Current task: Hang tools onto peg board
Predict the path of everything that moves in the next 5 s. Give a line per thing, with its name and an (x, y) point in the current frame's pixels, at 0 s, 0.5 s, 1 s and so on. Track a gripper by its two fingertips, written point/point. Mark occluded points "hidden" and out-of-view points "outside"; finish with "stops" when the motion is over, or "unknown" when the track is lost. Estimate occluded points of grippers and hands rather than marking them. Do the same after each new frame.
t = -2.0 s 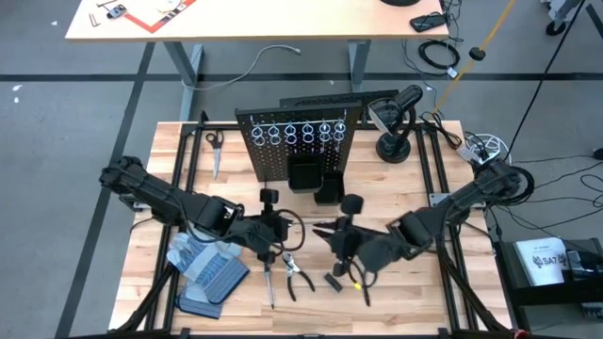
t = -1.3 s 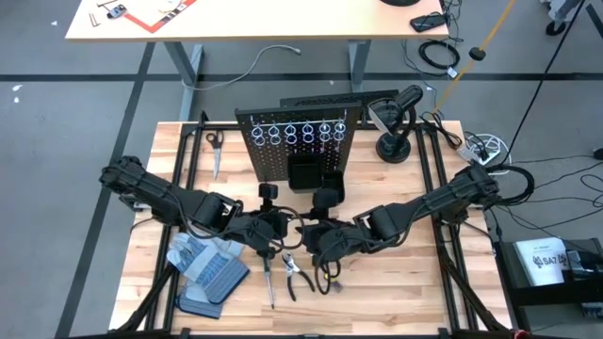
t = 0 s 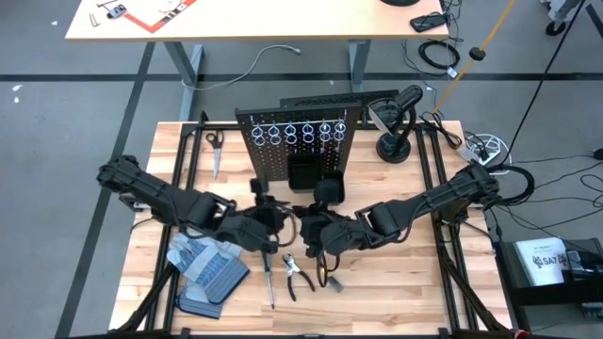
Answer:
small metal tool: (292, 211) (285, 169) (281, 130) (273, 118) (284, 115) (295, 111) (305, 108) (301, 111) (297, 114) (293, 118) (292, 123)
robot's left gripper: (289, 202)/(290, 211) (257, 185)/(264, 199) (264, 222)/(273, 233) (274, 232)/(283, 242) stops
robot's right gripper: (293, 207)/(293, 207) (291, 166)/(291, 166) (282, 130)/(282, 130) (275, 119)/(276, 119) (299, 115)/(299, 115) (309, 113)/(310, 112) (304, 110)/(304, 109) (299, 111)/(299, 111) (297, 115)/(297, 114) stops

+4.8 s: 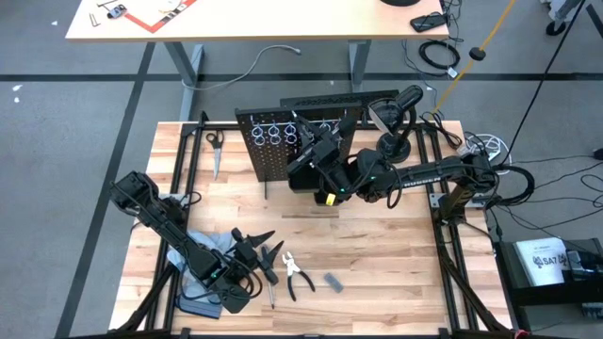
small grey block: (334, 282) (334, 282) (334, 282) (334, 282) (334, 282) hidden hidden hidden (330, 238) hidden hidden
robot's right gripper: (295, 117)/(298, 115) (295, 118)/(301, 114) (304, 142)/(315, 132) (325, 219)/(331, 208) (334, 269)/(337, 259) (333, 287)/(337, 277) (329, 288)/(334, 277) (330, 284)/(332, 278) (327, 249)/(331, 244) (334, 200)/(339, 197) (329, 187)/(335, 183)

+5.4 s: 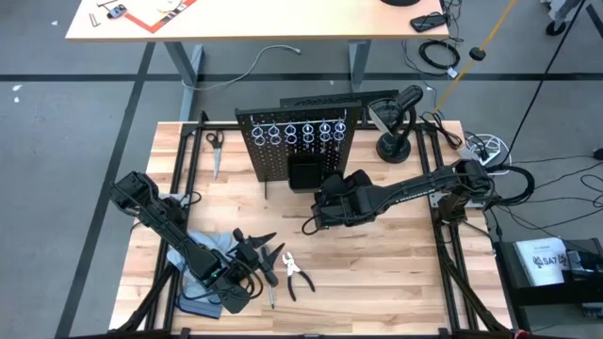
black-handled pliers: (296, 275) (296, 275) (296, 275) (296, 275) (296, 275) (297, 272) (298, 269) (297, 265) (298, 252) (297, 215) (294, 171)
robot's right gripper: (325, 189)/(337, 180) (323, 231)/(334, 218) (307, 271)/(312, 258) (302, 272)/(307, 261) (301, 273)/(305, 262) (303, 276)/(307, 265) (305, 262)/(306, 258) (302, 256)/(303, 254) (302, 248)/(302, 247) (302, 211)/(303, 209) (302, 166)/(304, 164)

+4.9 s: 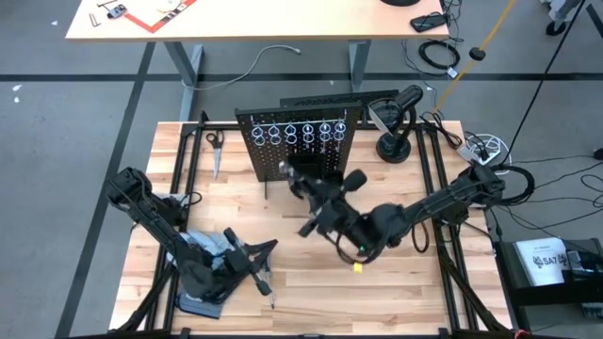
black-handled pliers: (295, 180) (292, 134) (277, 113) (273, 114) (279, 112) (279, 112) (274, 111) (270, 110) (270, 111) (273, 113) (275, 118)
robot's right gripper: (301, 176)/(303, 174) (293, 131)/(295, 129) (277, 114)/(278, 112) (276, 113)/(278, 111) (281, 111)/(283, 110) (282, 111)/(284, 109) (277, 111)/(278, 109) (276, 107)/(277, 105) (276, 112)/(277, 111) (280, 113)/(282, 110) (277, 119)/(282, 114)

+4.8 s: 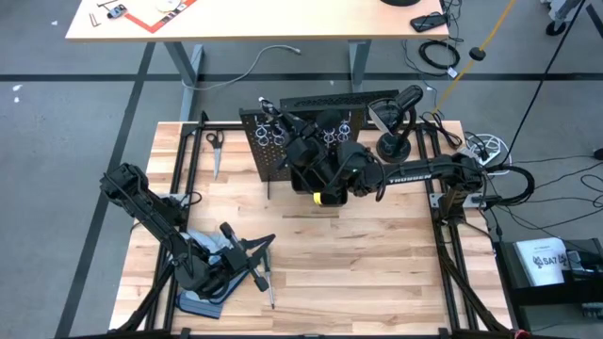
robot's left gripper: (275, 236)/(275, 237) (275, 236)/(275, 237) (275, 236)/(275, 237) (275, 236)/(275, 237) (275, 236)/(276, 237) (274, 235)/(275, 236) (245, 191)/(245, 192) (210, 142)/(222, 154) (205, 115)/(223, 132) (207, 126)/(218, 156) (251, 134)/(257, 157)
robot's right gripper: (279, 114)/(282, 111) (281, 120)/(287, 114) (285, 118)/(286, 117) (286, 119)/(286, 119) (279, 126)/(280, 124) (274, 129)/(280, 119) (277, 159)/(283, 147) (290, 179)/(296, 167) (295, 187)/(302, 175) stops

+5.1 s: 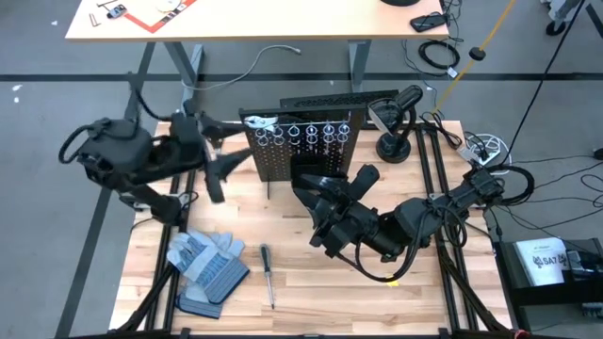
black-handled pliers: (270, 123) (270, 123) (271, 123) (272, 124) (278, 126) (282, 130) (282, 134) (280, 138) (278, 138) stops
robot's left gripper: (248, 124)/(256, 145) (236, 112)/(248, 125) (251, 115)/(262, 127) (264, 117)/(271, 126) (267, 122)/(270, 127) (273, 126)/(274, 128) (274, 134)/(275, 136) (272, 132)/(273, 134) (270, 136)/(270, 138) stops
robot's right gripper: (296, 188)/(303, 176) (301, 196)/(308, 185) (304, 205)/(311, 194) (307, 210)/(314, 198) (307, 210)/(314, 199) (307, 210)/(314, 199) (306, 210)/(312, 199) (287, 196)/(290, 184) (277, 155)/(280, 143) (282, 141)/(284, 130) (281, 136)/(281, 134)

